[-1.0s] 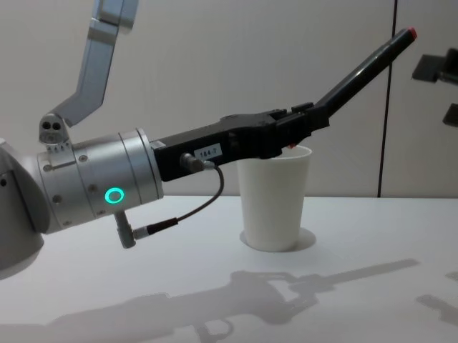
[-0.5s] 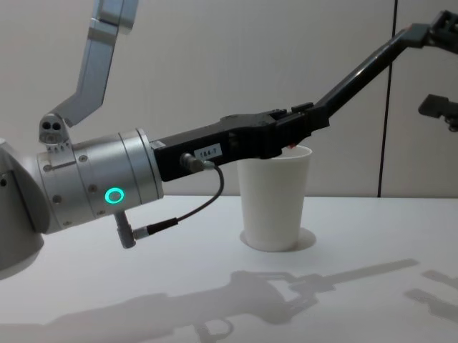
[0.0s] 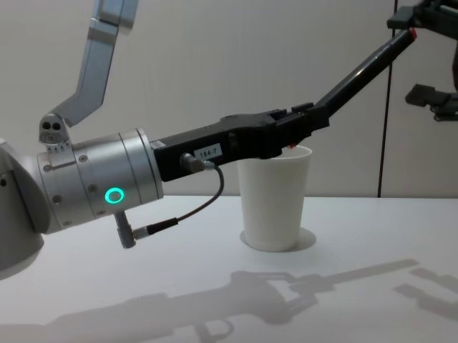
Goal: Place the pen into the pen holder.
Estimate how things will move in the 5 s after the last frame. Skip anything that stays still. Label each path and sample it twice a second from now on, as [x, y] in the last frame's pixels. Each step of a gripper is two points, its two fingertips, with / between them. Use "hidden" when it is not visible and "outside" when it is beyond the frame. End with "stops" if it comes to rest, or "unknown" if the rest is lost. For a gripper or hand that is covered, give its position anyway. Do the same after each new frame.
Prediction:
black pen with red ends: [352, 89] [352, 89] [352, 89] [352, 89] [352, 89] [352, 89] [351, 89] [351, 89] [354, 89] [369, 76] [346, 75]
left gripper: [324, 117]/[311, 111] [324, 117]/[311, 111] [324, 117]/[311, 111] [324, 117]/[311, 111] [324, 117]/[311, 111] [324, 117]/[311, 111] [331, 117]/[306, 111] [339, 117]/[301, 111] [343, 118]/[295, 111] stops
right gripper: [391, 20]/[410, 96] [383, 15]/[406, 90] [374, 14]/[400, 88] [362, 21]/[390, 90] [357, 28]/[381, 86] [362, 43]/[378, 72] [364, 47]/[378, 68] [364, 48]/[378, 68] [366, 46]/[380, 66] [379, 34]/[394, 51] [359, 24]/[374, 38]

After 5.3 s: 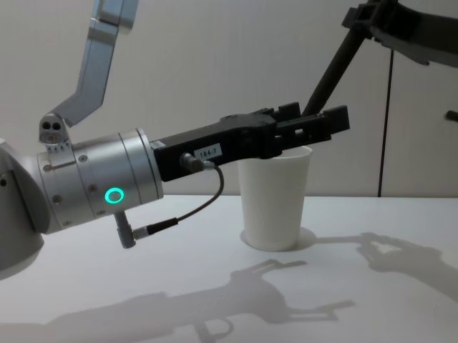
black pen with red ends: [332, 74] [318, 91] [304, 108] hidden hidden hidden hidden [274, 179] stops
left gripper: [343, 118]/[295, 111] [343, 118]/[295, 111] [343, 118]/[295, 111] [343, 118]/[295, 111] [343, 118]/[295, 111] [339, 123]/[290, 115] [328, 134]/[277, 124] [317, 145]/[265, 133] [293, 160]/[241, 142] [260, 168]/[203, 148] [229, 169]/[169, 146]
right gripper: [348, 19]/[362, 30] [325, 37]/[338, 45] [302, 55]/[314, 61] [283, 64]/[294, 68] [274, 62]/[286, 67] [285, 63]/[300, 69] [308, 76]/[324, 81] [332, 88]/[349, 93] [362, 120]/[402, 124] [387, 154]/[452, 147] [395, 163]/[457, 159]

